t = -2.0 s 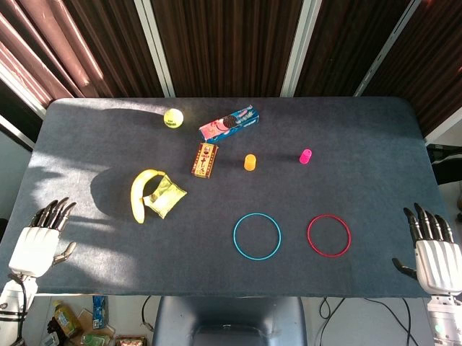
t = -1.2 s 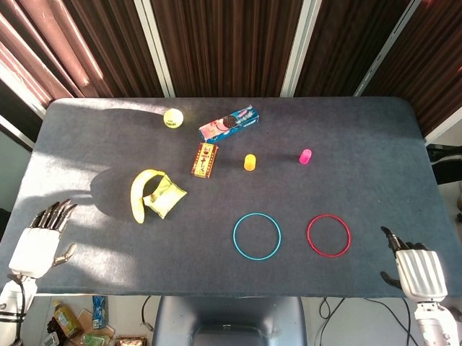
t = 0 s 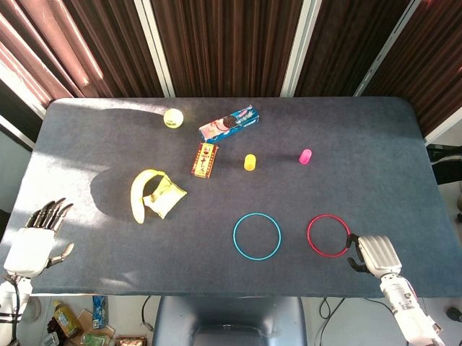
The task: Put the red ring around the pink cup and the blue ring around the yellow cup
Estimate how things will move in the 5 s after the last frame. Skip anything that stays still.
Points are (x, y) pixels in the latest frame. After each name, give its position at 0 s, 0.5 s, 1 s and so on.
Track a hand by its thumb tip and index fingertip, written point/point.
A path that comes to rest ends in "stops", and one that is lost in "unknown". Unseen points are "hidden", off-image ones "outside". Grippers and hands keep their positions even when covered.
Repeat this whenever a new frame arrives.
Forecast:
red ring: (329, 235) (329, 235) (329, 235) (331, 235) (340, 233) (342, 221) (347, 184) (340, 161) (331, 157) (320, 158) (308, 156)
left robot hand: (72, 244)/(72, 204) (71, 243)/(70, 204) (71, 242)/(71, 203) (71, 242)/(71, 203) (71, 242)/(71, 203) (72, 242)/(71, 203) (70, 243)/(71, 204) (59, 241)/(57, 202) (40, 235)/(30, 196) stops
right robot hand: (349, 259)/(348, 246) (344, 259)/(344, 249) (341, 259)/(340, 250) (340, 258)/(340, 251) (342, 255)/(341, 251) (343, 243)/(343, 238) (346, 207)/(347, 203) (338, 182)/(339, 177) (329, 177)/(330, 172) (319, 176)/(320, 172) (307, 174)/(308, 170)

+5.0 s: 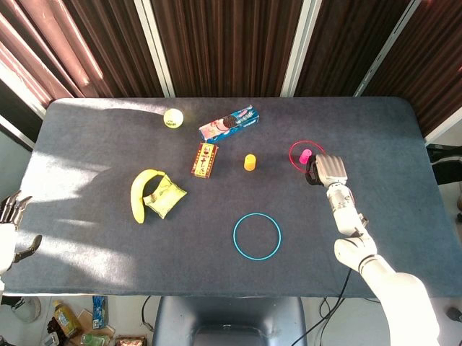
blue ring: (257, 236) (257, 236) (257, 236) (257, 236) (257, 236) (257, 236) (254, 235) (250, 234) (251, 233) (258, 218) (265, 182)
left robot hand: (40, 236)/(32, 197) (41, 236)/(32, 197) (32, 234)/(22, 194) (23, 234)/(12, 196) (16, 234)/(4, 197) (12, 235)/(0, 198) (13, 235)/(0, 198) (14, 236)/(0, 199) (14, 237)/(0, 200) (15, 237)/(0, 201) (17, 237)/(4, 201)
right robot hand: (307, 174)/(308, 170) (302, 182)/(301, 159) (295, 206)/(292, 192) (295, 230)/(291, 218) (292, 243)/(289, 234) (285, 244)/(283, 239) (278, 244)/(276, 239) (273, 248)/(269, 243) (272, 248)/(269, 243) (273, 239)/(271, 235) (275, 206)/(273, 202)

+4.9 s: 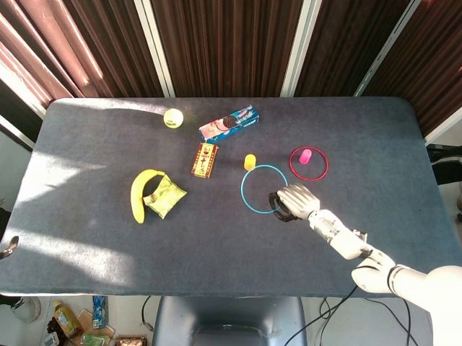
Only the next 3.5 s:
blue ring: (264, 189) (269, 155) (260, 160) (258, 161) (258, 165) stops
left robot hand: (17, 237)/(2, 201) (20, 239)/(11, 202) (21, 240)/(12, 203) (22, 240)/(13, 203) (22, 241)/(14, 204) (28, 241)/(21, 203) (42, 240)/(38, 202) (51, 239)/(48, 202)
right robot hand: (275, 213)/(274, 208) (274, 180)/(273, 175) (265, 184)/(264, 179) (261, 184)/(261, 180) (259, 191)/(258, 178) (263, 190)/(257, 172) (334, 214)/(334, 177) (385, 233)/(391, 181)

